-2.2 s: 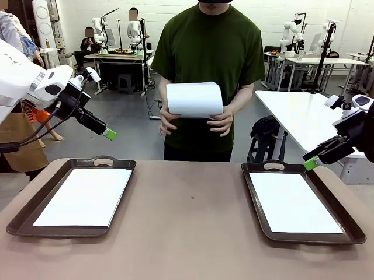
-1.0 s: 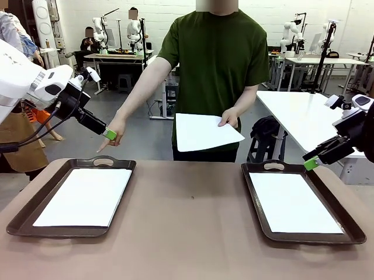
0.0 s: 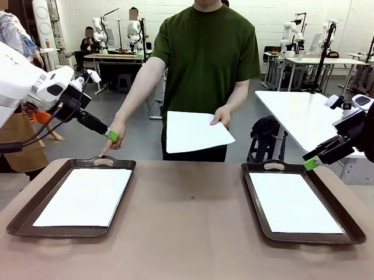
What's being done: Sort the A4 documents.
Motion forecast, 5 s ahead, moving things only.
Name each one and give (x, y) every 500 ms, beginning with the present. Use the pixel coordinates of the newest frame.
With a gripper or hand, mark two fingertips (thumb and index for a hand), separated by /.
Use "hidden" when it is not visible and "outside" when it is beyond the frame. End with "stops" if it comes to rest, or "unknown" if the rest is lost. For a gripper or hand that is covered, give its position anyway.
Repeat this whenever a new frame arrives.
white A4 sheet: (196, 131) (191, 129) (188, 128) (188, 127) (186, 128) (186, 128) (185, 128) (185, 129) (180, 135) (176, 141) (173, 143)
hand on the right: (211, 124)/(219, 125) (206, 123)/(214, 125) (205, 122)/(213, 124) (205, 121)/(213, 124) (203, 122)/(211, 124) (202, 122)/(210, 124) (202, 122)/(210, 124) (202, 123)/(210, 124) (206, 132)/(211, 134) (209, 141)/(212, 144) (219, 151)/(221, 154)
robot's left gripper: (115, 138)/(106, 130) (129, 135)/(119, 139) (148, 128)/(137, 136) (155, 127)/(145, 137) (162, 121)/(153, 133) (172, 122)/(163, 135) (172, 126)/(168, 136) (168, 128)/(168, 129) stops

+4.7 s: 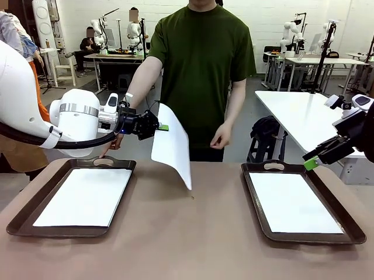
white A4 sheet: (174, 143) (173, 143) (155, 151) (133, 161) (107, 176) (89, 191) (84, 192) (82, 189) (82, 192) (81, 195) (82, 197)
hand on the left: (113, 146)/(100, 157) (114, 146)/(101, 157) (115, 145)/(102, 157) (115, 145)/(103, 156) (117, 144)/(103, 155) (117, 144)/(103, 155) (116, 144)/(103, 155) (116, 144)/(102, 155) (116, 143)/(102, 154) (118, 140)/(107, 148) (122, 136)/(115, 139)
hand on the right: (211, 145)/(213, 148) (224, 155)/(226, 158) (226, 158)/(228, 161) stops
robot's left gripper: (168, 129)/(168, 130) (168, 129)/(168, 130) (168, 128)/(168, 128) (136, 130)/(136, 130) (109, 155)/(109, 155) (84, 174)/(84, 174) (73, 173)/(72, 173) (74, 172)/(70, 173) (84, 174)/(71, 178) (80, 179)/(60, 182) (80, 178)/(60, 181)

